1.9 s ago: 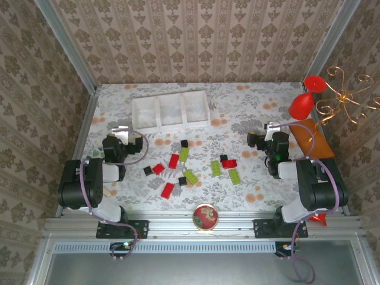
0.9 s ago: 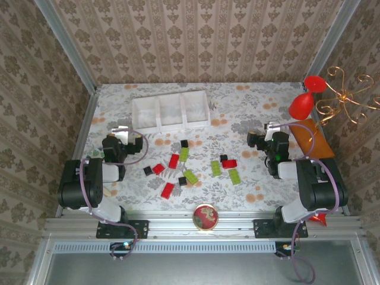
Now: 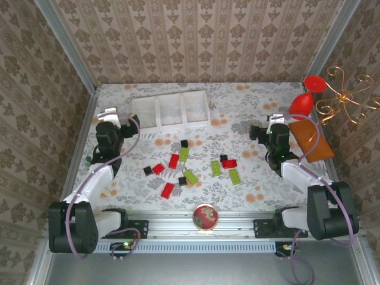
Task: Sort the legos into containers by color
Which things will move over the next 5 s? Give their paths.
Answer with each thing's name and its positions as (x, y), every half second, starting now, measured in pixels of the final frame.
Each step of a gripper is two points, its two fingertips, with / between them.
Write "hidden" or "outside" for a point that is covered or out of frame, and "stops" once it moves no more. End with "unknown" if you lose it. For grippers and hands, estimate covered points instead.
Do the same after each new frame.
white three-compartment tray: (171, 112) (171, 112) (171, 112) (171, 112) (173, 113) (182, 116) (196, 121) (203, 120) stops
robot's left gripper: (111, 120)/(132, 116) (131, 114)/(152, 109) (143, 113)/(159, 110) (151, 114)/(164, 112) (157, 115)/(162, 115) (166, 117)/(170, 117) (185, 124)/(189, 124) (188, 121)/(192, 121) (187, 122)/(198, 122) (176, 108)/(197, 109) (145, 139)/(168, 139)
robot's right gripper: (256, 126)/(277, 127) (252, 129)/(274, 132) (245, 133)/(267, 135) (245, 129)/(267, 133) (244, 130)/(265, 134) (244, 135)/(266, 140) (249, 138)/(271, 144) (249, 144)/(270, 150) (248, 145)/(270, 151) (248, 145)/(270, 152) (247, 148)/(268, 155)

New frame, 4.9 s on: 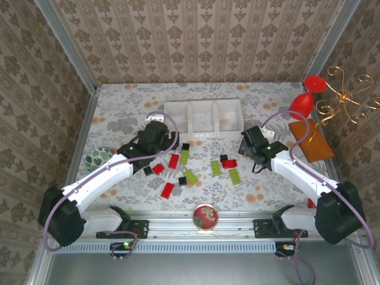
robot's left gripper: (151, 133)/(173, 134) (131, 159)/(153, 155) (133, 166)/(151, 162) (135, 168)/(152, 163) (134, 171)/(148, 167) (134, 172)/(147, 168) (136, 171)/(150, 167) (138, 172)/(149, 169) (142, 170)/(146, 169) (145, 154)/(149, 153) (165, 128)/(169, 128)
robot's right gripper: (247, 147)/(269, 155) (244, 145)/(266, 152) (244, 146)/(265, 153) (244, 147)/(265, 153) (243, 147)/(264, 154) (242, 146)/(264, 152) (241, 145)/(262, 151) stops

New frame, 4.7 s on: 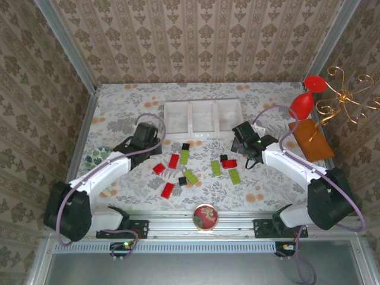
robot's left gripper: (152, 144)/(156, 143) (171, 122)/(175, 122) (176, 119)/(180, 119) (173, 119)/(182, 119) (162, 116)/(180, 116) (142, 131)/(163, 128) (135, 140)/(156, 135) (133, 141)/(154, 136) (134, 141)/(154, 136) (133, 142)/(153, 137) (132, 144)/(152, 138)
robot's right gripper: (240, 146)/(261, 152) (238, 146)/(260, 152) (236, 148)/(257, 153) (229, 153)/(249, 157) (219, 153)/(236, 155) (216, 155)/(233, 156) (216, 157)/(230, 157) (216, 157)/(227, 157) (219, 158)/(226, 158) (214, 152)/(220, 152) (186, 126)/(192, 126)

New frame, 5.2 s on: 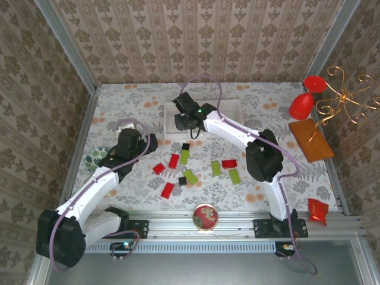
robot's right gripper: (180, 123)/(186, 122) (174, 120)/(180, 119) (173, 121)/(181, 119) (169, 123)/(180, 119) (180, 126)/(193, 123) (199, 148)/(213, 147) (205, 157)/(219, 157) (209, 164)/(222, 163) (211, 168)/(222, 167) (211, 169)/(221, 169) (212, 171)/(218, 170)

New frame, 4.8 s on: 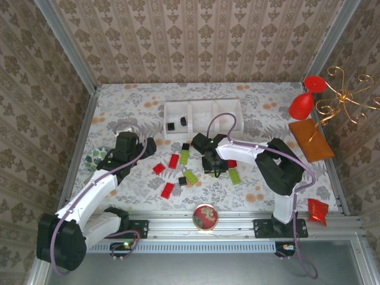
green rectangular lego: (216, 168) (216, 168) hidden hidden hidden hidden hidden hidden hidden (230, 122) (230, 122)
robot's left gripper: (130, 149)/(150, 142) (130, 150)/(150, 143) (130, 150)/(150, 143) (130, 150)/(150, 143) (130, 150)/(150, 143) (130, 150)/(149, 143) (130, 151)/(149, 144) (130, 152)/(149, 144) (132, 156)/(151, 149) (139, 160)/(160, 160) (147, 157)/(165, 163)
robot's right gripper: (211, 171)/(219, 170) (212, 170)/(218, 169) (216, 150)/(222, 150) (230, 134)/(236, 134) (231, 126)/(237, 126) (229, 124)/(235, 123) (227, 123)/(233, 123) (226, 124)/(235, 123) (227, 126)/(242, 126) (237, 142)/(259, 146) (244, 147)/(266, 152)

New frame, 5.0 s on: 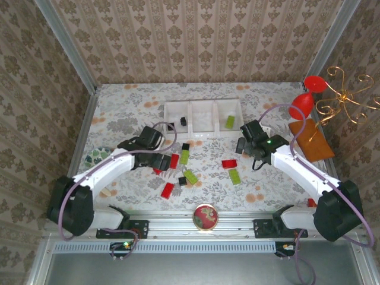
small red lego: (159, 169) (159, 169) (159, 169) (159, 169) hidden hidden hidden (200, 131) hidden hidden hidden
robot's left gripper: (147, 157)/(165, 163) (147, 163)/(163, 171) (147, 166)/(160, 171) (148, 165)/(158, 168) (152, 166)/(158, 168) (152, 157)/(157, 159) (168, 145)/(174, 147) (192, 133)/(198, 135) (206, 121)/(211, 124) (205, 121)/(210, 123) (201, 120)/(213, 124)

